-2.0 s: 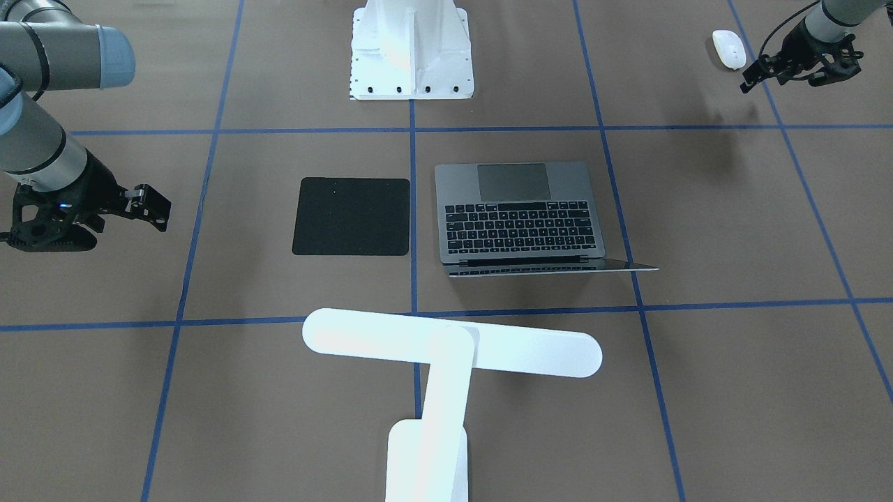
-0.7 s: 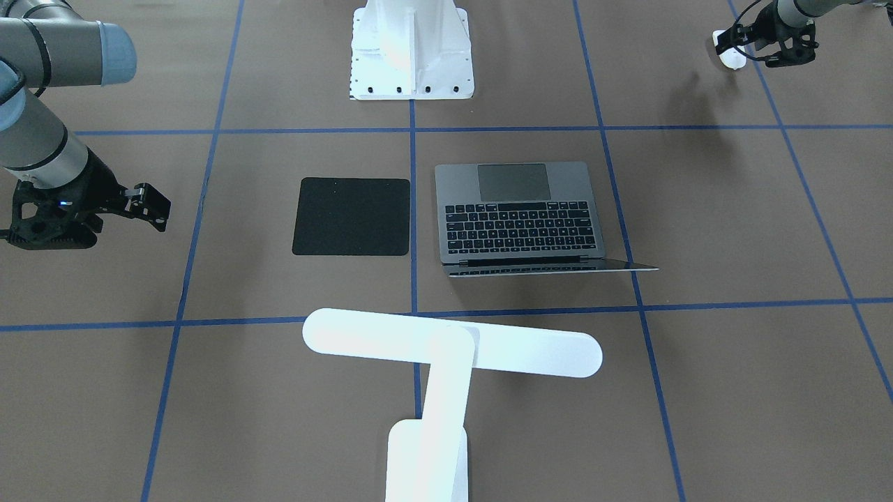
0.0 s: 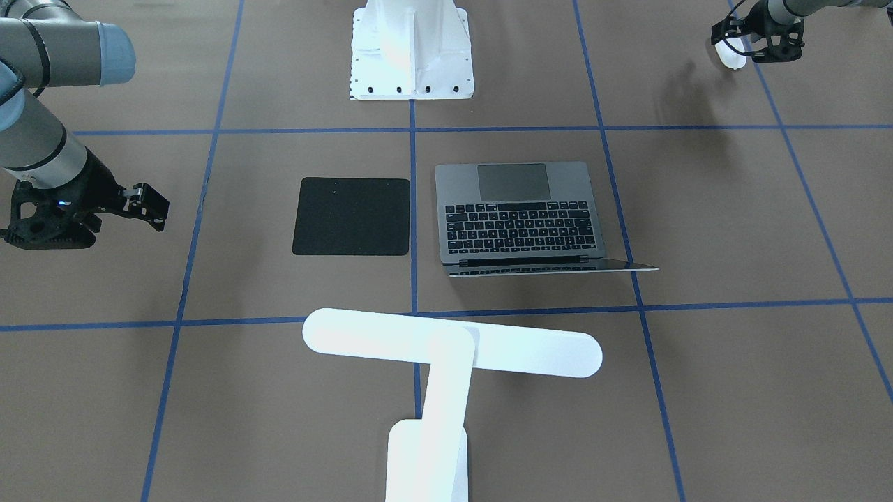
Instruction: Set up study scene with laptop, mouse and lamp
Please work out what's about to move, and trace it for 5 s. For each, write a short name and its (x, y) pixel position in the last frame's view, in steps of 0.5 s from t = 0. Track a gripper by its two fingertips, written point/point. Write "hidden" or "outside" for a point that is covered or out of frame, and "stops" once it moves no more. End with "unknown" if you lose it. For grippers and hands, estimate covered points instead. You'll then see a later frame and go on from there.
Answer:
white computer mouse: (728, 49) (728, 49) (728, 49) (728, 49) (728, 49) (728, 49) (728, 49) (728, 49) (734, 46) (720, 38) (692, 27)
robot's left gripper: (750, 39)/(714, 40) (752, 38)/(715, 39) (750, 40)/(713, 41) (748, 41)/(711, 42) (748, 42)/(711, 42) (747, 41)/(710, 41) (746, 41)/(710, 41) (739, 43)/(708, 42) (743, 37)/(719, 37) (741, 32)/(718, 31) (700, 10)/(678, 10)

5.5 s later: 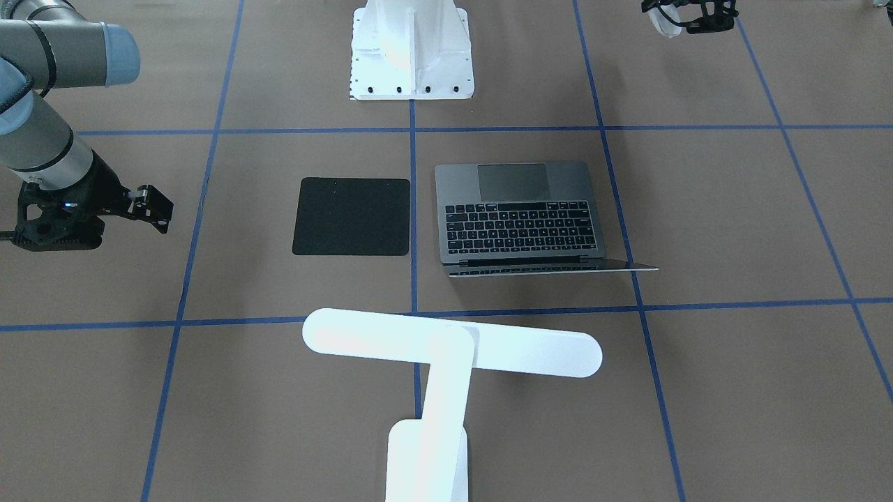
white computer mouse: (666, 17) (600, 45) (535, 72) (473, 103) (421, 147) (369, 190) (361, 199) (354, 205) (349, 211) stops
robot's left gripper: (665, 8)/(642, 9) (600, 36)/(576, 39) (538, 62)/(512, 66) (475, 94)/(446, 96) (419, 144)/(388, 144) (385, 183)/(354, 184) (371, 199)/(340, 200) (370, 207)/(339, 208) (367, 204)/(336, 203) (368, 202)/(336, 201) (375, 201)/(331, 200)
robot's right gripper: (164, 229)/(105, 230) (162, 232)/(104, 233) (159, 234)/(100, 235) (137, 240)/(77, 239) (129, 245)/(68, 242) stops

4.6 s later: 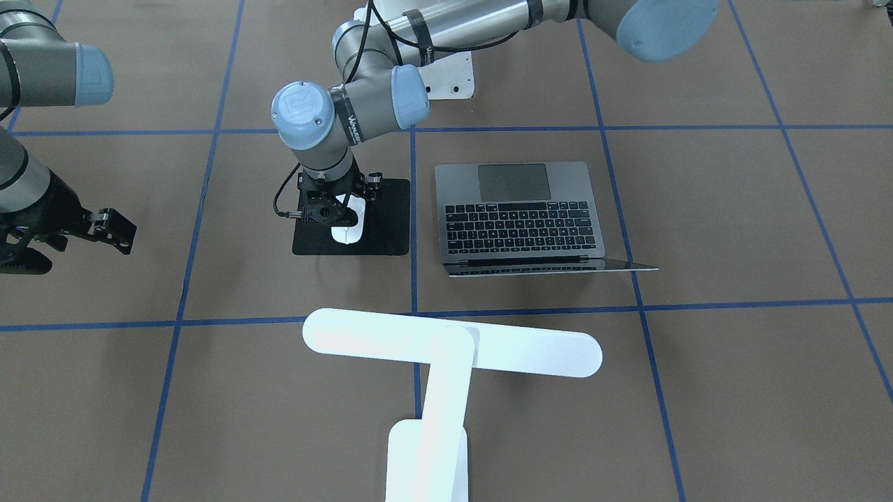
robot's left gripper: (369, 202)/(336, 201) (378, 200)/(332, 200) (416, 190)/(368, 189) (519, 173)/(469, 169) (676, 176)/(621, 170) (875, 214)/(810, 204) outside/(888, 186) outside outside stops
robot's right gripper: (127, 248)/(67, 246) (122, 249)/(62, 246) (88, 253)/(25, 251) (13, 263)/outside outside outside outside outside outside outside outside

